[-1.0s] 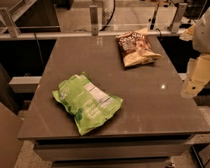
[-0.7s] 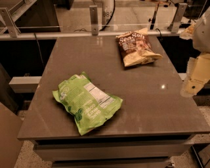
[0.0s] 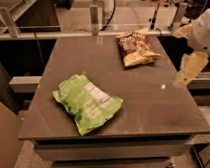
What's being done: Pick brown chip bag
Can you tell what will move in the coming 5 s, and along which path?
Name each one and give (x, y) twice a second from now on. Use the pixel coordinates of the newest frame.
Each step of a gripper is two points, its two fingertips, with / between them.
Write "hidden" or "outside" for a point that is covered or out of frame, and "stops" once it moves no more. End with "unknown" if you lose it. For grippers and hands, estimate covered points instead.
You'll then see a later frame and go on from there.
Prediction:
brown chip bag: (137, 48) (137, 48) (137, 48) (137, 48) (137, 48) (137, 48) (137, 48) (137, 48) (136, 46) (133, 45) (127, 43)
robot gripper with yellow fingers: (177, 86)/(174, 34) (172, 82)/(170, 31) (167, 78)/(166, 29) (159, 69)/(164, 23) (155, 70)/(161, 28) (149, 70)/(155, 33) (145, 69)/(151, 36) (141, 67)/(146, 40) (139, 62)/(142, 44) (135, 54)/(137, 42) (129, 45)/(131, 35)

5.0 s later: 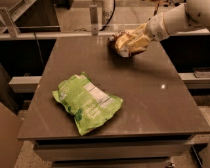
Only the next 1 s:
brown chip bag: (127, 43) (124, 29) (122, 8)
robot gripper with yellow fingers: (129, 45)/(131, 35) (126, 29)/(128, 20) (124, 6)/(127, 0)

